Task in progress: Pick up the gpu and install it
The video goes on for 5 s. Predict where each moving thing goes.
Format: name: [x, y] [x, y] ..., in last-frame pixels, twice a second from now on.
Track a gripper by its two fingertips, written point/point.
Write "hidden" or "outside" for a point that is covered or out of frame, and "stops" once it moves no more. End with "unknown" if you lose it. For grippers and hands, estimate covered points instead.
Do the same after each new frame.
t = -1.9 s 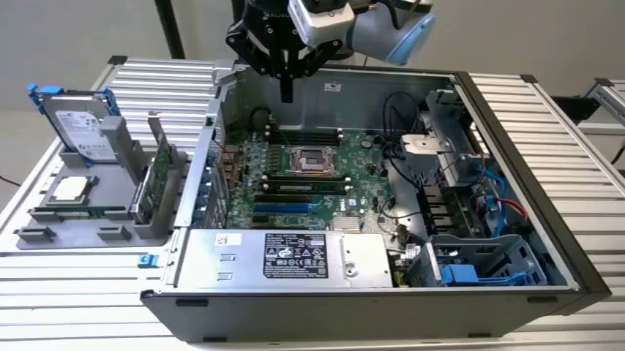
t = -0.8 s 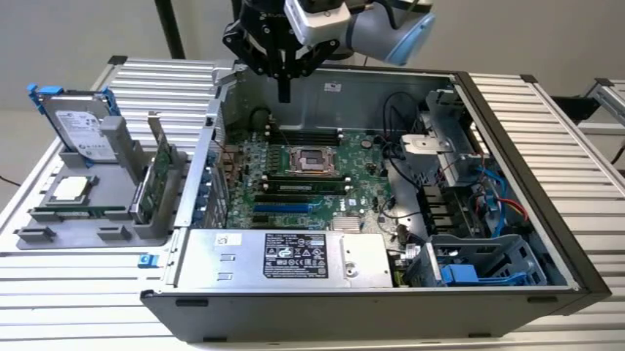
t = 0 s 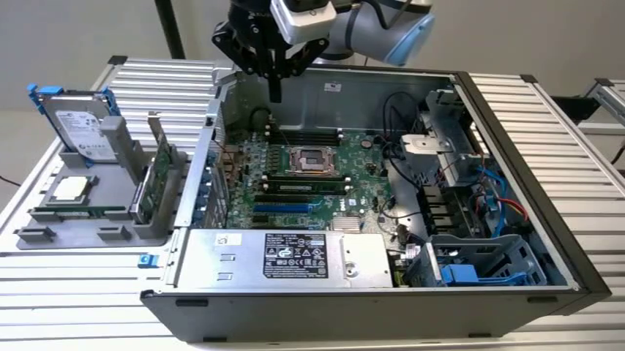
gripper: [276, 99]/[276, 99] [271, 99]/[271, 99] [266, 99]/[266, 99] [263, 99]/[263, 99] [258, 99]/[258, 99] [253, 99]/[253, 99] [248, 99]/[248, 99] [243, 98]/[243, 98] [239, 98]/[239, 98] [234, 98]/[234, 98] [229, 98]/[229, 98]

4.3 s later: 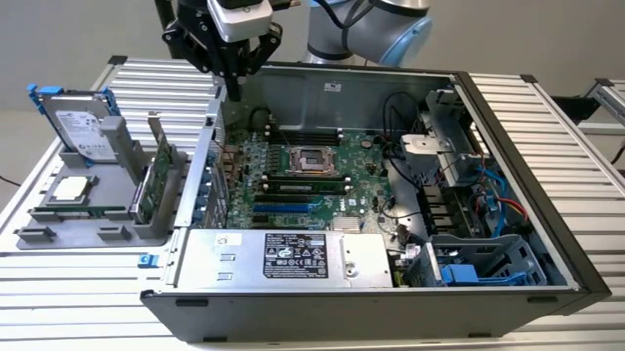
gripper: [236, 98]/[236, 98] [231, 98]/[231, 98] [227, 98]/[227, 98] [223, 98]/[223, 98] [219, 98]/[219, 98] [214, 98]/[214, 98] [210, 98]/[210, 98] [206, 97]/[206, 97] [201, 97]/[201, 97] [197, 97]/[197, 97] [190, 97]/[190, 97]

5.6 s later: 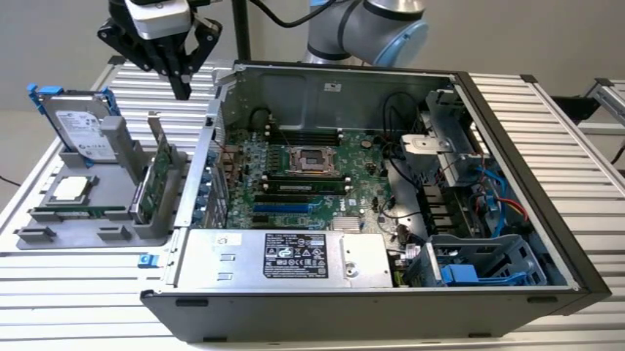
gripper: [182, 97]/[182, 97] [175, 97]/[175, 97] [167, 97]/[167, 97] [161, 96]/[161, 96] [154, 96]/[154, 96] [148, 96]/[148, 96] [142, 96]/[142, 96] [136, 96]/[136, 96] [130, 96]/[130, 96] [124, 95]/[124, 95] [118, 95]/[118, 95]

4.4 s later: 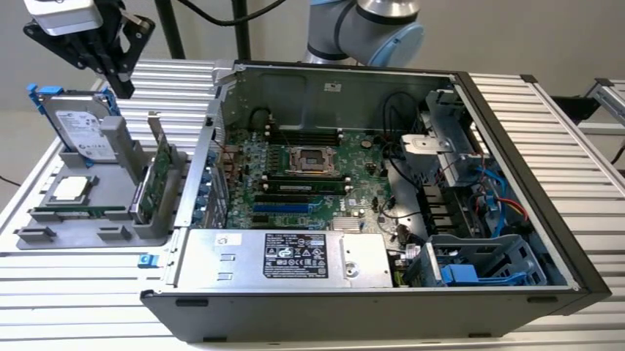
gripper: [125, 95]/[125, 95] [119, 95]/[119, 95] [114, 95]/[114, 95] [109, 95]/[109, 95] [105, 95]/[105, 95] [104, 95]/[104, 95] [102, 95]/[102, 95] [102, 95]/[102, 95] [123, 90]/[75, 88] [132, 87]/[62, 85] [132, 87]/[62, 85]

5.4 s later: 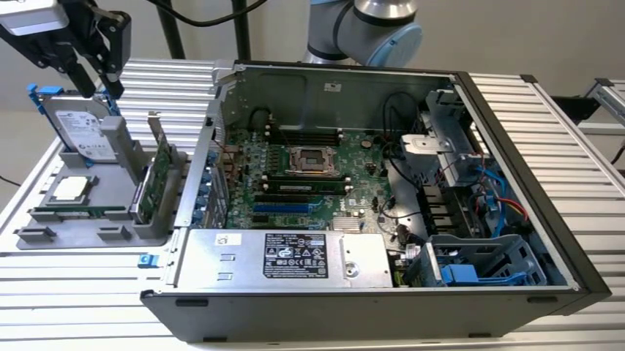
gripper: [133, 88]/[62, 86] [133, 88]/[63, 86] [134, 89]/[63, 87] [135, 90]/[64, 88] [136, 92]/[66, 90] [137, 94]/[67, 92] [138, 96]/[69, 94] [139, 98]/[70, 96] [141, 100]/[72, 98] [144, 102]/[76, 100] [147, 104]/[80, 102]

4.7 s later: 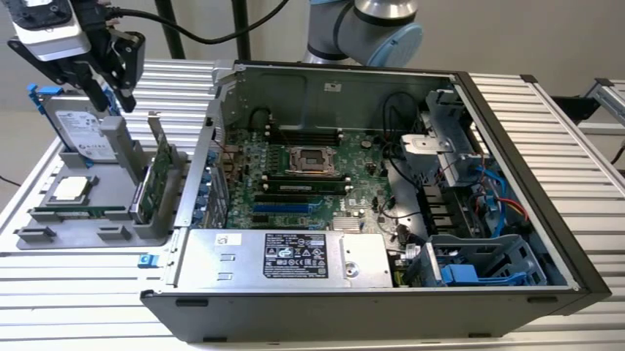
gripper: [145, 103]/[78, 101] [148, 104]/[81, 102] [150, 106]/[83, 104] [152, 108]/[85, 106] [153, 109]/[87, 108] [155, 111]/[89, 110] [156, 112]/[90, 111] [156, 113]/[90, 111] [157, 114]/[91, 113] [158, 117]/[92, 116] [158, 121]/[92, 119]

